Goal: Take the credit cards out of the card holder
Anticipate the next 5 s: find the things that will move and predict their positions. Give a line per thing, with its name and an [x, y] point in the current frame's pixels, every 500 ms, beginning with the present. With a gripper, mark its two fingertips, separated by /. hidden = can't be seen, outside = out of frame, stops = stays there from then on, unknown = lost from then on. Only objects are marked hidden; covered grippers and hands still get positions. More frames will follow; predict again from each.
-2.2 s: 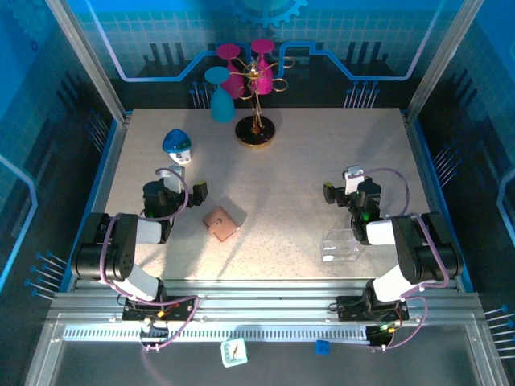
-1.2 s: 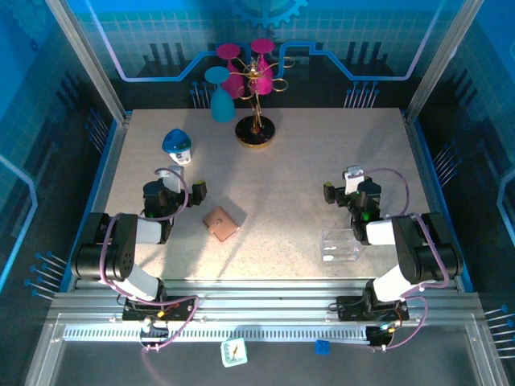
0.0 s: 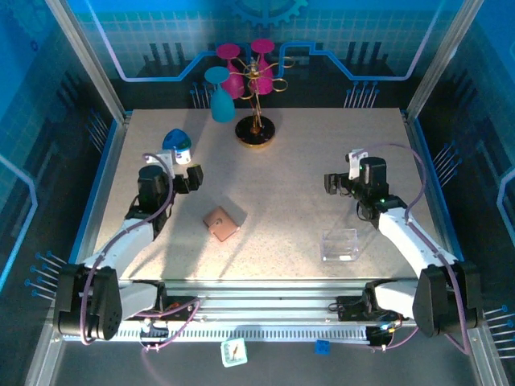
clear plastic card stand: [340, 245] [340, 245] [340, 245] [339, 245] [338, 244] [330, 236] [310, 219] [290, 202] [278, 190] [278, 186] [278, 186]
robot's left gripper: [169, 168]/[196, 166] [188, 180]/[212, 175] [199, 180]/[220, 172] [199, 180]/[220, 172] [199, 182]/[221, 174] [199, 179]/[221, 171] [198, 188]/[220, 181] [202, 195]/[224, 188] [210, 205]/[230, 198] [211, 206]/[232, 198] [212, 209]/[233, 202]
robot's right gripper: [330, 176]/[358, 173] [321, 209]/[343, 212] [316, 226]/[332, 227] [319, 232]/[327, 232] [320, 233]/[324, 233] [316, 227]/[316, 227] [276, 192]/[276, 192] [264, 186]/[264, 186] [261, 182]/[261, 182] [261, 177]/[264, 177] [258, 173]/[265, 173]

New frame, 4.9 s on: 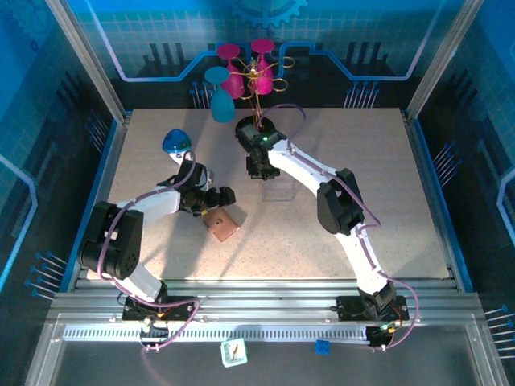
pink leather card holder: [221, 224] [223, 227] [242, 240] [244, 239] [246, 239] [249, 239] [244, 235] [246, 237] [259, 242] stops
robot's left gripper: [212, 208]/[233, 201] [213, 215]/[234, 208] [227, 236]/[249, 231] [233, 245]/[256, 240] [227, 222]/[242, 217] [228, 223]/[240, 218] [226, 226]/[241, 219] [235, 230]/[249, 222] [245, 237]/[259, 228] [240, 227]/[248, 221] [248, 233]/[249, 233]
robot's right gripper: [259, 175]/[265, 175] [263, 174]/[270, 174] [281, 198]/[289, 198] [282, 235]/[290, 235] [263, 254]/[269, 254] [258, 246]/[262, 247] [253, 228]/[256, 229] [263, 225]/[268, 226] [280, 230]/[287, 231] [271, 235]/[280, 235] [259, 239]/[267, 239]

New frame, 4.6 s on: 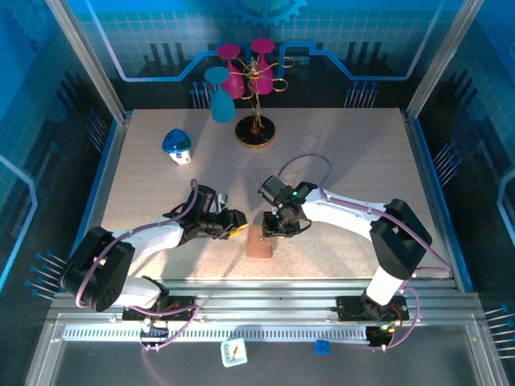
pink leather card holder: [259, 242] [260, 242] [260, 243] [260, 243] [260, 243] [260, 243] [259, 242] [261, 242] [266, 240] [262, 237] [244, 235]
robot's left gripper: [242, 228]/[248, 223] [248, 236]/[248, 236] [249, 239]/[249, 239] [248, 240]/[248, 240] [247, 241]/[247, 241] [249, 238]/[249, 238] [257, 230]/[259, 228] [260, 237]/[274, 232] [252, 231]/[267, 227] [232, 213]/[245, 205] [218, 208]/[230, 199]
robot's right gripper: [268, 235]/[277, 235] [258, 239]/[267, 239] [258, 240]/[265, 240] [260, 241]/[268, 241] [263, 242]/[267, 242] [265, 241]/[266, 241] [271, 238]/[272, 238] [285, 241]/[287, 242] [286, 234]/[286, 234] [274, 226]/[274, 226] [253, 220]/[253, 220]

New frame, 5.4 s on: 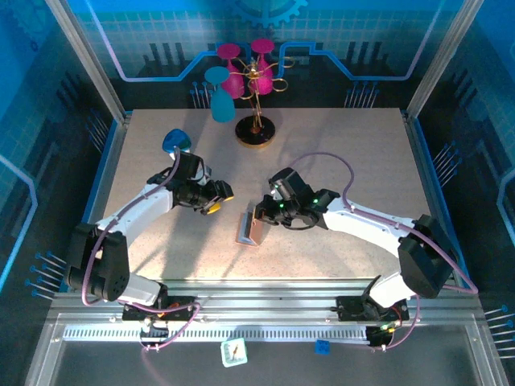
pink leather card holder: [250, 228] [252, 223] [264, 220] [275, 220] [275, 220] [275, 221] [276, 222] [277, 223] [276, 223] [274, 222] [272, 222]
black credit card: [249, 226] [249, 225] [262, 220] [269, 220] [269, 220] [269, 221] [269, 221] [269, 221] [269, 221] stops
robot's left gripper: [220, 206]/[232, 197] [229, 202]/[240, 194] [253, 208]/[264, 203] [273, 209]/[278, 207] [282, 212]/[286, 210] [285, 213]/[287, 212] [285, 215]/[288, 213] [281, 209]/[284, 208] [268, 218]/[270, 217] [259, 221]/[262, 219] [259, 217]/[262, 215]
robot's right gripper: [256, 216]/[256, 216] [257, 208]/[258, 208] [288, 210]/[288, 210] [309, 220]/[309, 220] [308, 216]/[317, 219] [297, 198]/[305, 201] [287, 210]/[292, 213] [295, 218]/[300, 220] [298, 222]/[303, 223] [294, 221]/[296, 222] [293, 217]/[297, 218]

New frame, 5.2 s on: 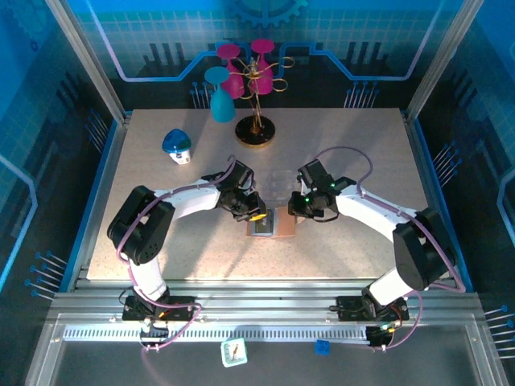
robot's right gripper: [291, 211]/[295, 212] [280, 221]/[282, 221] [283, 225]/[284, 225] [280, 220]/[283, 221] [273, 215]/[278, 217] [272, 218]/[275, 220] [272, 220]/[275, 221] [274, 221]/[278, 222] [287, 221]/[291, 223] [285, 222]/[289, 223] [280, 214]/[287, 216]

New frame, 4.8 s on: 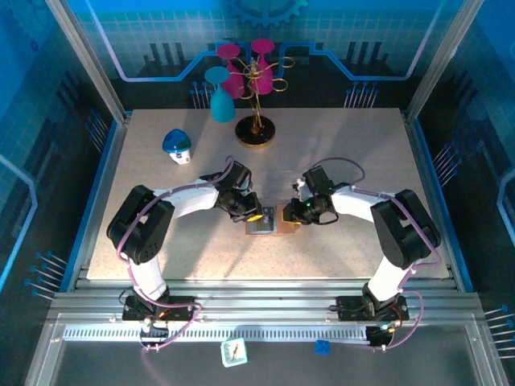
black credit card: [266, 220] [266, 220] [265, 220] [265, 220] [265, 220] [268, 220] [276, 218] [282, 208] [286, 192] [285, 181] [278, 178]
robot's left gripper: [258, 217]/[260, 216] [257, 219]/[258, 219] [254, 222]/[255, 222] [253, 223]/[254, 222] [252, 223]/[254, 223] [251, 223]/[253, 223] [251, 223]/[253, 223] [249, 224]/[251, 223] [251, 208]/[255, 207] [253, 202]/[257, 200] [242, 202]/[247, 200]
robot's right gripper: [284, 219]/[289, 220] [275, 213]/[283, 216] [270, 215]/[276, 218] [271, 219]/[275, 221] [270, 220]/[272, 221] [273, 221]/[274, 221] [282, 220]/[283, 221] [286, 207]/[286, 207] [293, 191]/[293, 191] [290, 176]/[290, 176] [284, 176]/[284, 176]

